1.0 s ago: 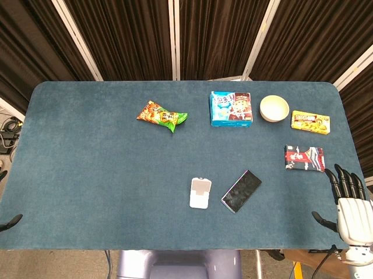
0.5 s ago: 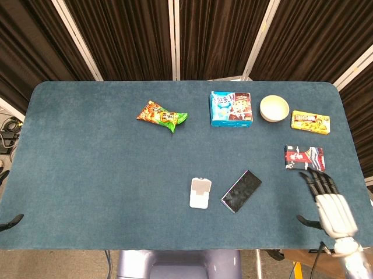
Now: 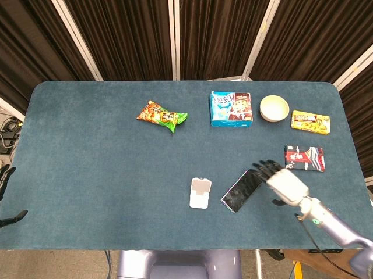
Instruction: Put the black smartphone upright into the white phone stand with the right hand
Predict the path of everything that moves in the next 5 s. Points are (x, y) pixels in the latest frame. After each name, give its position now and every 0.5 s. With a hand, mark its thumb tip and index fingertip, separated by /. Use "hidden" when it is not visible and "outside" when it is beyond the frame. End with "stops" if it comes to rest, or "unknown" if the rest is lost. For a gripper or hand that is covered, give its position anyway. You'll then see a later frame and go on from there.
black smartphone: (241, 191) (241, 191) (241, 191) (241, 192) (245, 186) (248, 173) (231, 169) (209, 175) (207, 178) (206, 181) (205, 182)
right robot hand: (272, 201)/(250, 170) (249, 203)/(220, 184) (245, 201)/(221, 187) (245, 200)/(226, 185) (251, 193)/(233, 181) (257, 176)/(236, 166) (242, 169)/(218, 162) (219, 173)/(196, 167) (218, 176)/(196, 170) (217, 180)/(194, 173) (216, 181)/(193, 175)

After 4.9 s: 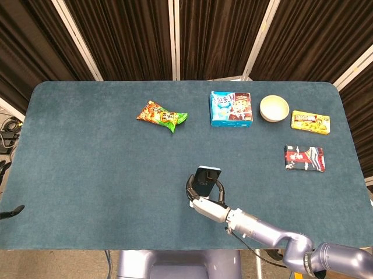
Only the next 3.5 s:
right robot hand: (216, 181)/(193, 175) (216, 183)/(193, 177) (219, 183)/(196, 176) (221, 183)/(199, 175) (219, 184)/(198, 176) (222, 183)/(196, 173) (246, 175)/(227, 152) (281, 178)/(272, 141)

